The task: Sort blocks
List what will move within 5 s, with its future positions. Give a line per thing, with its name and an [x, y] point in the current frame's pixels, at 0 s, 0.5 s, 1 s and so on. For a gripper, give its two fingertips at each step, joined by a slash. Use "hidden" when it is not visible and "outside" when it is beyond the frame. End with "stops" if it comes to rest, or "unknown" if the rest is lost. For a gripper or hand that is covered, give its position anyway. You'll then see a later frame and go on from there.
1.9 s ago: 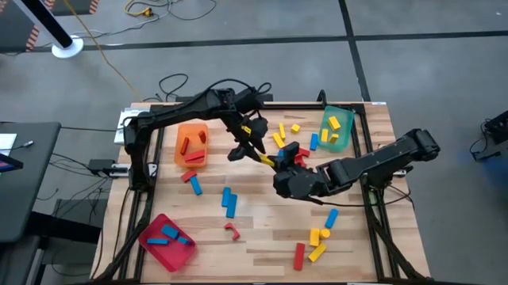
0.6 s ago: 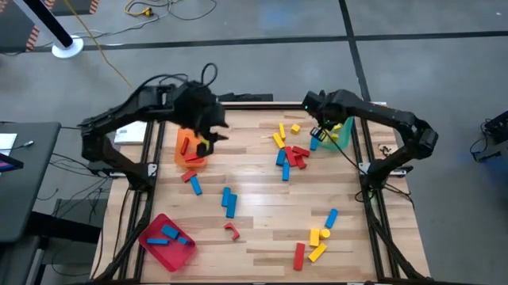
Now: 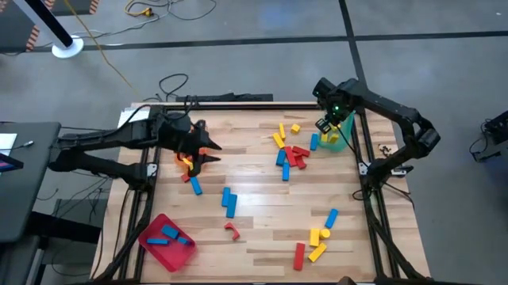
blue rectangular block: [286, 170] [286, 170] [286, 170] [286, 170] [286, 170] [286, 170] [286, 170] hidden hidden hidden [242, 199]
robot's left gripper: [222, 150]/[221, 159] [226, 171]/[224, 180] [226, 184]/[223, 193] [230, 199]/[226, 208] [239, 205]/[235, 214] [241, 215]/[237, 224] [242, 216]/[238, 225] [242, 216]/[238, 225] [243, 216]/[238, 225] [243, 211]/[239, 219] [246, 193]/[245, 203]
robot's right gripper: [334, 123]/[336, 121] [337, 132]/[340, 130] [333, 130]/[338, 126] [331, 129]/[336, 124] [306, 147]/[307, 140] [292, 158]/[292, 150] [290, 170]/[286, 159] [291, 179]/[284, 171] [289, 173]/[286, 169] [274, 180]/[272, 177] [249, 199]/[247, 196]

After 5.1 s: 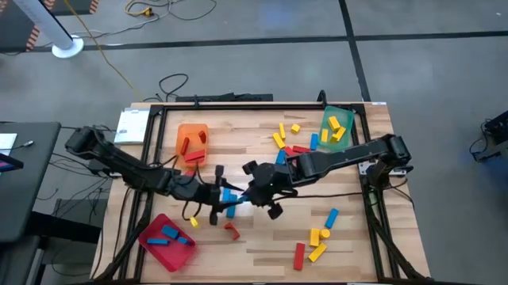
blue rectangular block: [242, 199] [232, 196] [224, 196] [219, 202] [205, 209] [186, 217] [181, 220] hidden hidden [167, 230] hidden
robot's left gripper: [245, 190]/[244, 201] [242, 192]/[240, 203] [239, 180]/[240, 189] [235, 190]/[236, 193] [211, 209]/[210, 212] [189, 213]/[187, 216] [177, 226]/[176, 229] [166, 231]/[164, 235] [164, 232]/[162, 235] [164, 224]/[160, 233] [182, 215]/[177, 227]
robot's right gripper: [244, 202]/[243, 199] [230, 204]/[229, 200] [227, 192]/[226, 188] [232, 194]/[230, 187] [253, 212]/[247, 197] [249, 225]/[246, 210] [243, 236]/[242, 222] [234, 232]/[236, 221] [233, 227]/[235, 217] [235, 227]/[237, 217] [248, 229]/[250, 218]

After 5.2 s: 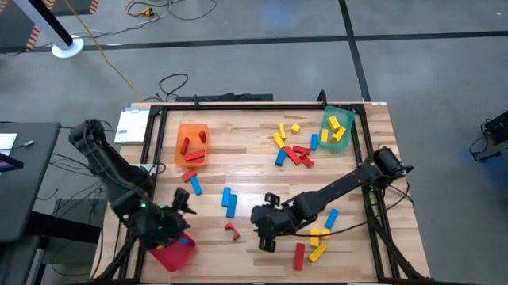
red arch block: [233, 231] [233, 231] [233, 231] [233, 231] [236, 228] [239, 225] [241, 222] stops
robot's left gripper: [196, 214]/[191, 225] [217, 215]/[210, 225] [229, 222]/[222, 231] [238, 225]/[232, 232] [251, 219]/[248, 223] [243, 203]/[241, 207] [225, 206]/[223, 211] stops
robot's right gripper: [255, 230]/[257, 218] [259, 238]/[260, 226] [255, 242]/[257, 230] [256, 244]/[257, 232] [257, 245]/[258, 234] [250, 237]/[252, 226] [243, 226]/[246, 216] [248, 223]/[251, 216] stops

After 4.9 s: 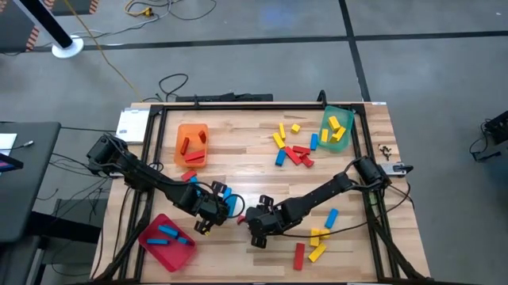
red arch block: [245, 220] [242, 220] [236, 216] [232, 210] [233, 209] [235, 210] [237, 211] [237, 212] [229, 202] [200, 149] [195, 138]
robot's left gripper: [223, 207]/[221, 212] [223, 208]/[219, 215] [218, 209]/[211, 220] [221, 201]/[218, 210] [226, 203]/[223, 211] [233, 206]/[229, 214] [233, 209]/[230, 214] [233, 209]/[231, 214] [226, 199]/[224, 203] [196, 147]/[197, 154] [186, 135]/[189, 142]
robot's right gripper: [250, 228]/[252, 217] [246, 227]/[248, 220] [241, 223]/[241, 216] [237, 218]/[237, 209] [238, 219]/[237, 211] [240, 220]/[240, 212] [242, 219]/[241, 212] [242, 220]/[242, 212] [249, 221]/[250, 207] [263, 217]/[265, 204] [272, 229]/[273, 216]

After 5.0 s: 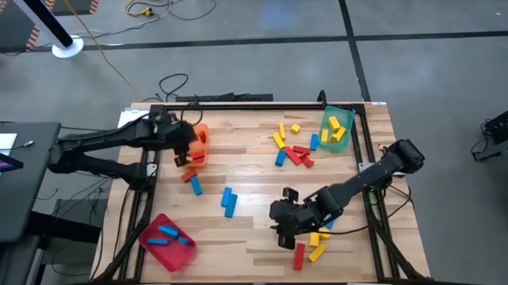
robot's left gripper: [186, 135]/[189, 142] [186, 141]/[188, 147] [186, 146]/[188, 153] [186, 141]/[190, 153] [196, 149]/[198, 162] [217, 182]/[213, 197] [227, 200]/[221, 214] [236, 210]/[229, 224] [235, 219]/[226, 232] stops
robot's right gripper: [272, 229]/[273, 216] [282, 242]/[282, 228] [283, 244]/[283, 230] [287, 247]/[287, 232] [302, 249]/[302, 235] [314, 243]/[315, 229] [323, 226]/[334, 220] [325, 220]/[337, 217] [324, 212]/[335, 212] [328, 211]/[339, 211] [325, 211]/[334, 212]

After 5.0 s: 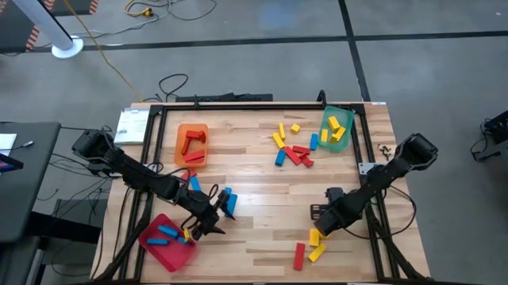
blue cylinder block: hidden hidden hidden [271, 176] [258, 169] [255, 161] [248, 158] [242, 161] [232, 171] [206, 194] [180, 217]
robot's left gripper: [235, 221]/[225, 234] [237, 218]/[228, 231] [239, 209]/[232, 222] [247, 191]/[244, 206] [247, 184]/[246, 199] [249, 168]/[252, 184] [249, 157]/[254, 172] [249, 155]/[253, 168] [249, 164]/[251, 169] [223, 188]/[222, 191] [182, 218]/[180, 221]
robot's right gripper: [325, 211]/[334, 212] [323, 209]/[327, 208] [301, 193]/[305, 191] [266, 175]/[269, 172] [253, 170]/[256, 166] [250, 162]/[253, 158] [247, 155]/[250, 151] [239, 162]/[241, 157] [240, 170]/[244, 163] [256, 189]/[260, 175] [273, 192]/[277, 179]

